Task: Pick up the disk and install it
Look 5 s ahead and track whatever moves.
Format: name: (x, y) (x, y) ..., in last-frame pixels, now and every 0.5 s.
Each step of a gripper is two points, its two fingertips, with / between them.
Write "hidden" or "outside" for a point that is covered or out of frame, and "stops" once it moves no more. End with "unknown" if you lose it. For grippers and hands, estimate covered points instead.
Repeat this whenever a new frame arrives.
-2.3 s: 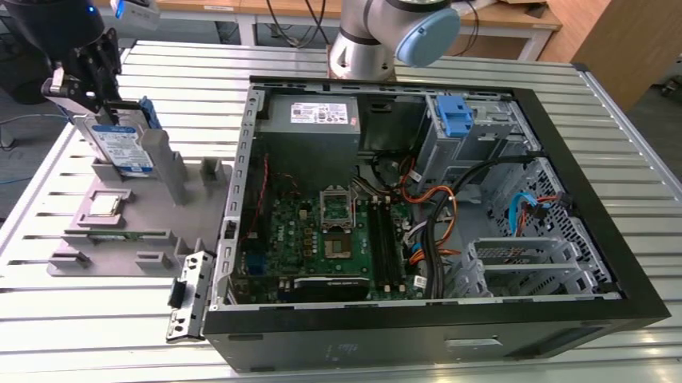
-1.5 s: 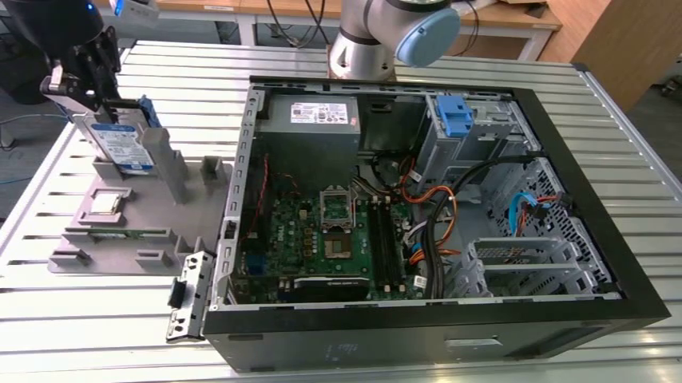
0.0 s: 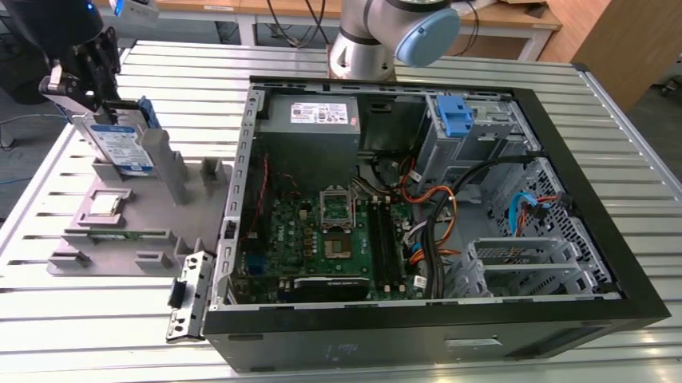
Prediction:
hard disk in blue caddy: (124, 137) (124, 137) (124, 137) (123, 136) (121, 134) (119, 129) (116, 123) (114, 119) stops
gripper: (115, 110)/(108, 123) (115, 110)/(108, 122) (115, 110)/(108, 122) (115, 109)/(108, 121) (113, 106)/(106, 118) (110, 100)/(102, 112) (106, 93)/(98, 105) (102, 86)/(94, 99) stops

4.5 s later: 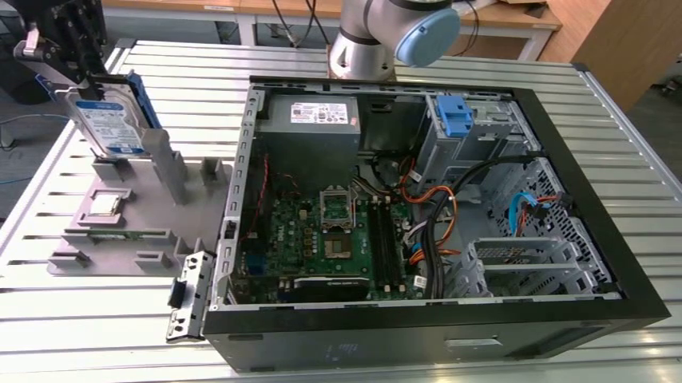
hard disk in blue caddy: (112, 116) (112, 116) (111, 114) (110, 112) (107, 107) (104, 103) (102, 98) (100, 94) (97, 89) (95, 85) (94, 83)
gripper: (102, 85)/(94, 98) (102, 85)/(94, 98) (101, 85)/(93, 98) (99, 81)/(91, 94) (96, 75)/(88, 88) (93, 69)/(84, 82) (89, 62)/(80, 75) (85, 56)/(76, 68) (83, 51)/(73, 64) (80, 46)/(71, 59) (80, 45)/(70, 58)

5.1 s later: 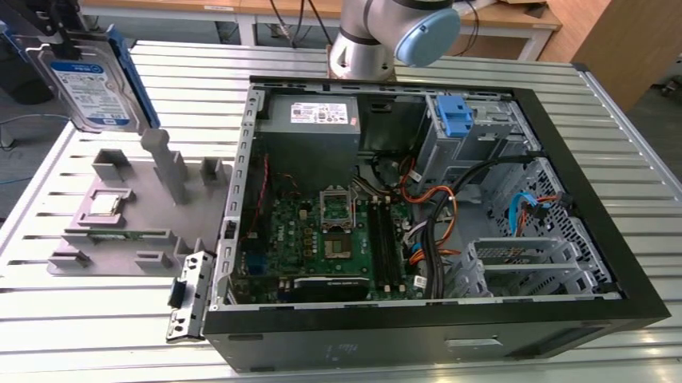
hard disk in blue caddy: (94, 83) (93, 83) (92, 82) (92, 81) (90, 78) (88, 74) (87, 72) (86, 70) (85, 68) stops
gripper: (79, 45)/(70, 58) (79, 45)/(69, 57) (79, 44)/(69, 57) (78, 43)/(68, 55) (76, 39)/(66, 52) (74, 36)/(64, 48) (73, 33)/(63, 45) (72, 30)/(61, 43) (71, 29)/(60, 41) (69, 26)/(59, 39) (68, 24)/(57, 36)

